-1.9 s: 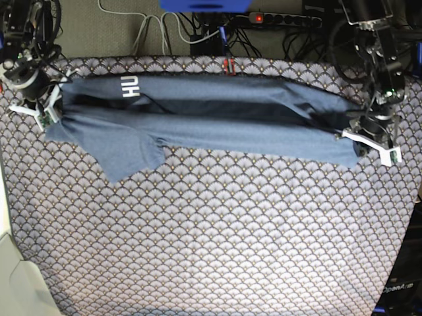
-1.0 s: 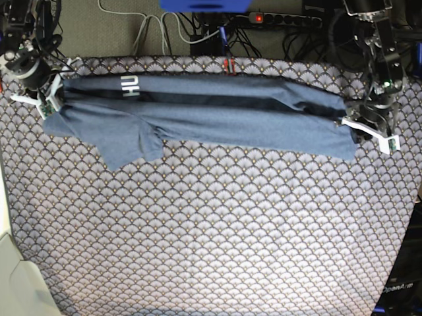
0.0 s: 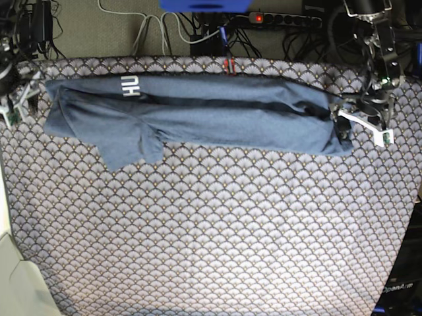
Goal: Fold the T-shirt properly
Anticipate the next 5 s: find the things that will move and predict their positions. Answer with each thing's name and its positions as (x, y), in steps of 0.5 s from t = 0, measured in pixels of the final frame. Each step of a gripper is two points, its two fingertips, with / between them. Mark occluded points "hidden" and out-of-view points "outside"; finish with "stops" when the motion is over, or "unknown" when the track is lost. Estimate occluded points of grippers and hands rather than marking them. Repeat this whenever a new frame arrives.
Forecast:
robot's left gripper: (364, 128)/(335, 135) (364, 129)/(335, 135) (364, 129)/(335, 135) (364, 129)/(335, 136) (364, 129)/(335, 136) (363, 130)/(334, 136) (348, 135)/(334, 137) (345, 136)/(334, 137) (341, 137)/(338, 137) stops
robot's right gripper: (36, 112)/(18, 121) (60, 154)/(42, 164) (98, 164)/(82, 172) (113, 164)/(97, 170) (125, 160)/(113, 165) (113, 158)/(111, 158) (104, 133)/(103, 134) (101, 86)/(99, 87) (97, 95)/(96, 96) (76, 115)/(75, 115) (79, 110)/(69, 115)

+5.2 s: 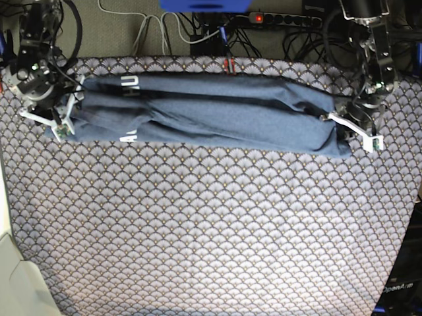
blue T-shirt: (197, 112) (194, 112) (180, 112) (167, 113) (163, 112) (160, 112) stops
robot's left gripper: (341, 136)/(339, 137) (338, 144)/(335, 144) (268, 142)/(265, 142) (206, 140)/(203, 140) (189, 140)/(186, 139) (166, 140)/(163, 139) (173, 138)/(159, 134) (224, 140)/(210, 137) (235, 131)/(213, 126) stops
robot's right gripper: (78, 108)/(62, 117) (76, 111)/(59, 121) (75, 115)/(58, 124) (69, 117)/(52, 126) (70, 116)/(53, 125) (70, 115)/(53, 125) (70, 115)/(53, 125) (56, 123)/(39, 132) (38, 125)/(20, 130) (66, 114)/(50, 118) (67, 113)/(51, 115)

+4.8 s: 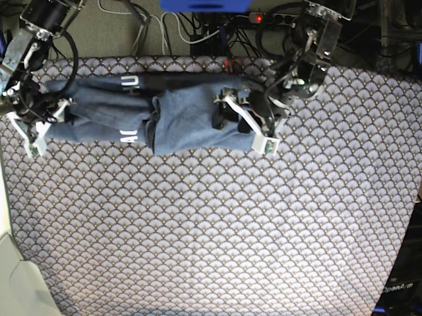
blue T-shirt: (158, 112) (158, 112) (158, 112) (158, 112) (158, 112) (157, 112) (157, 113) (168, 113) (183, 114) (191, 115) (198, 116)
robot's left gripper: (235, 130)/(213, 125) (235, 130)/(213, 125) (235, 126)/(213, 121) (236, 126)/(214, 121) (236, 126)/(214, 121) (236, 127)/(214, 122) (236, 128)/(214, 123) (233, 143)/(209, 137) (288, 157)/(266, 157) (299, 152)/(277, 153) (299, 146)/(278, 148)
robot's right gripper: (67, 117)/(51, 120) (63, 112)/(47, 114) (64, 111)/(47, 113) (68, 107)/(51, 108) (68, 117)/(64, 117) (67, 114)/(65, 114) (57, 122)/(55, 122) (90, 129)/(87, 130) (136, 130)/(133, 131) (165, 143)/(163, 144) (200, 142)/(198, 143)

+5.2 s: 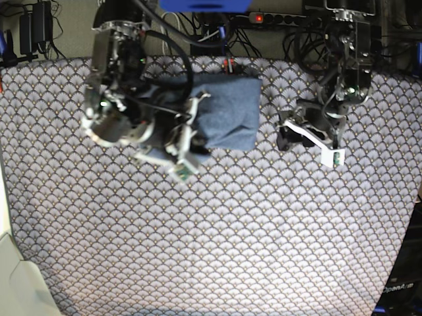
blue T-shirt: (200, 116) (207, 114) stops
robot's left gripper: (299, 146)/(278, 148) (326, 149)/(305, 151) (341, 142)/(320, 145) (341, 138)/(320, 141) (356, 128)/(336, 133) (351, 120)/(331, 124) (352, 119)/(331, 122) (351, 113)/(330, 116) (328, 112)/(317, 114) (296, 100)/(295, 100) (269, 78)/(268, 78)
robot's right gripper: (204, 138)/(202, 140) (235, 125)/(233, 127) (255, 114)/(251, 119) (260, 114)/(251, 128) (225, 138)/(223, 141) (225, 108)/(224, 109) (239, 123)/(239, 124) (247, 139)/(247, 140) (239, 156)/(239, 157) (138, 182)/(137, 183) (132, 143)/(131, 144)

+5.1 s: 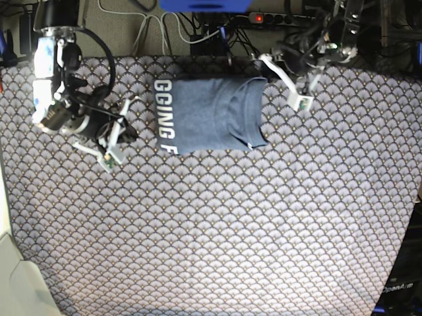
blue T-shirt: (209, 115) (207, 119) (204, 125) (198, 135) (198, 136) (196, 137) (186, 138) stops
robot's left gripper: (261, 77)/(261, 77) (241, 92)/(241, 92) (245, 131)/(245, 131) (241, 184)/(241, 184) (280, 153)/(279, 154) (247, 170)/(246, 171) (204, 192)/(204, 192) (252, 204)/(252, 204) (341, 151)/(341, 151) (350, 141)/(350, 141) (349, 129)/(349, 129)
robot's right gripper: (135, 136)/(134, 137) (153, 117)/(152, 117) (161, 99)/(160, 100) (157, 84)/(156, 85) (182, 91)/(181, 92) (197, 91)/(196, 92) (195, 87)/(194, 88) (201, 109)/(201, 110) (202, 121)/(201, 122) (202, 125)/(202, 126) (196, 166)/(195, 167)

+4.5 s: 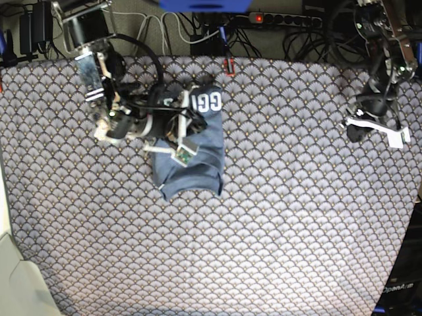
robot's left gripper: (350, 141)/(350, 141) (349, 129)/(349, 129) (347, 111)/(347, 111) (346, 111)/(345, 112) (346, 116)/(346, 116) (345, 105)/(345, 105) (344, 100)/(344, 100) (307, 52)/(307, 52) (275, 4)/(275, 4) outside (279, 12)/(279, 12)
robot's right gripper: (202, 125)/(202, 126) (196, 166)/(195, 167) (211, 165)/(210, 166) (206, 167)/(205, 168) (169, 146)/(169, 147) (165, 133)/(164, 134) (145, 144)/(144, 145) (111, 82)/(110, 82) (84, 19)/(83, 19) outside (118, 16)/(118, 16)

